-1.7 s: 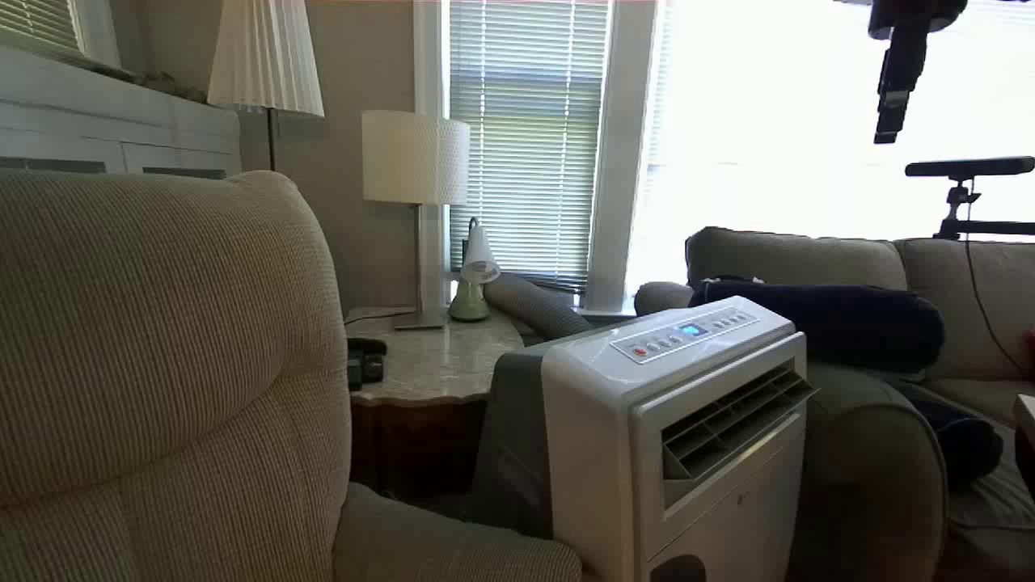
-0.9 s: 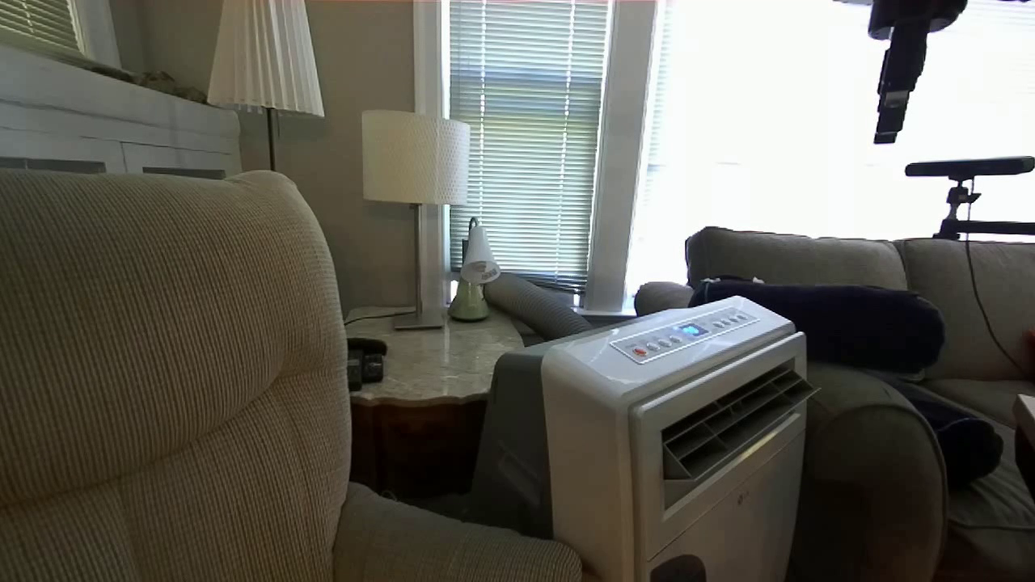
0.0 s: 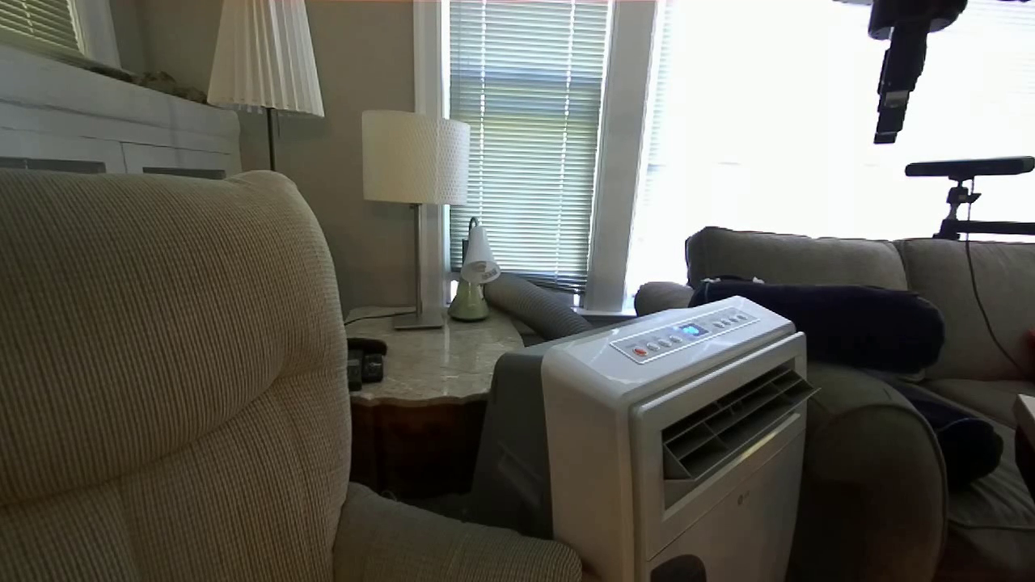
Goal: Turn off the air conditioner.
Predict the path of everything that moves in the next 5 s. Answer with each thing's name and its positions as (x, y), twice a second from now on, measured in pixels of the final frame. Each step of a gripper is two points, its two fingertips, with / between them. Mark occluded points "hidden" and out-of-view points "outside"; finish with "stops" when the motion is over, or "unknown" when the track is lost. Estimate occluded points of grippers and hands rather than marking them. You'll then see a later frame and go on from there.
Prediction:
gripper: (884, 143)/(887, 133) (884, 142)/(891, 132) (893, 143)/(914, 130) (854, 146)/(873, 125) (788, 166)/(788, 146) (732, 195)/(715, 182) (703, 224)/(677, 222) (699, 240)/(672, 244) (700, 260)/(672, 267) (679, 301)/(646, 311) (653, 321)/(615, 331)

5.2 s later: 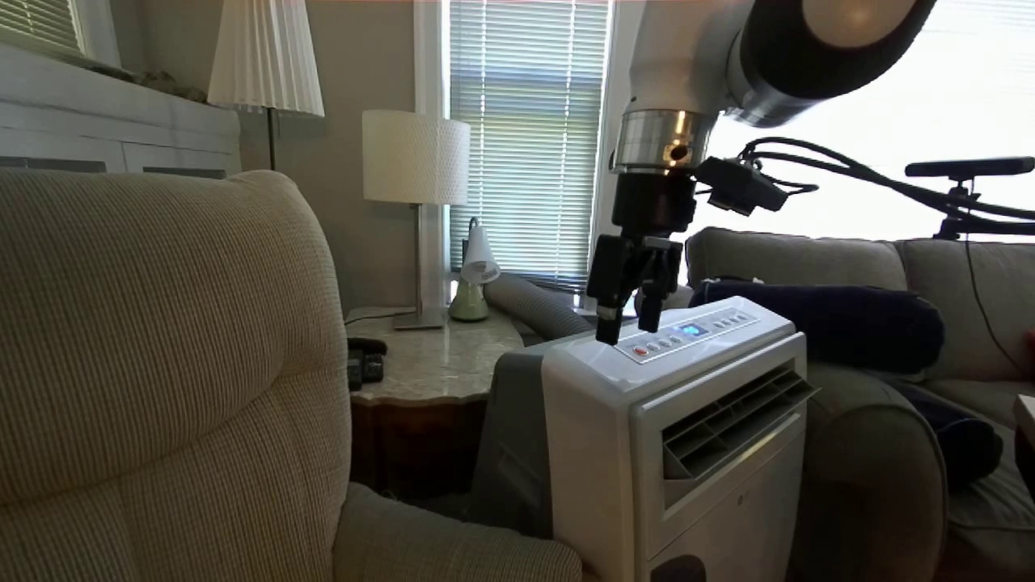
gripper: (646, 331)/(608, 342) (639, 346)/(599, 356) (640, 341)/(599, 351) (643, 345)/(602, 355) (644, 351)/(605, 363) (646, 350)/(609, 363) (647, 356)/(611, 371) (643, 353)/(608, 367) (643, 333)/(610, 344) (657, 305)/(621, 313) (674, 299)/(648, 304)

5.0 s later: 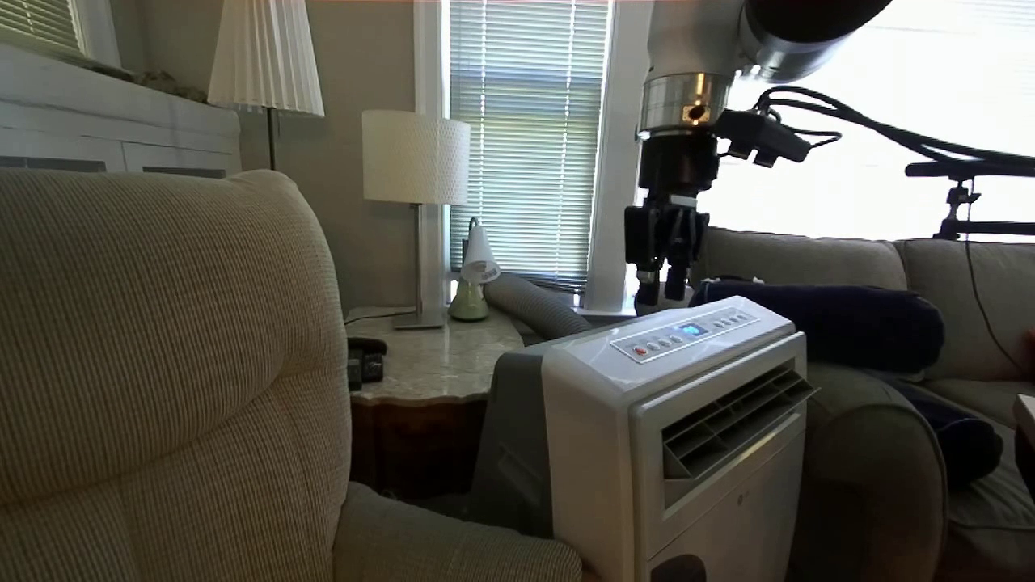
gripper: (674, 299)/(648, 304) (670, 303)/(666, 303) (655, 309)/(655, 309) (647, 325)/(647, 325) (647, 342)/(647, 342) (645, 352)/(645, 352) (645, 351)/(645, 351) (656, 314)/(650, 315) (696, 255)/(667, 261) (728, 223)/(685, 232) (730, 224)/(687, 233)

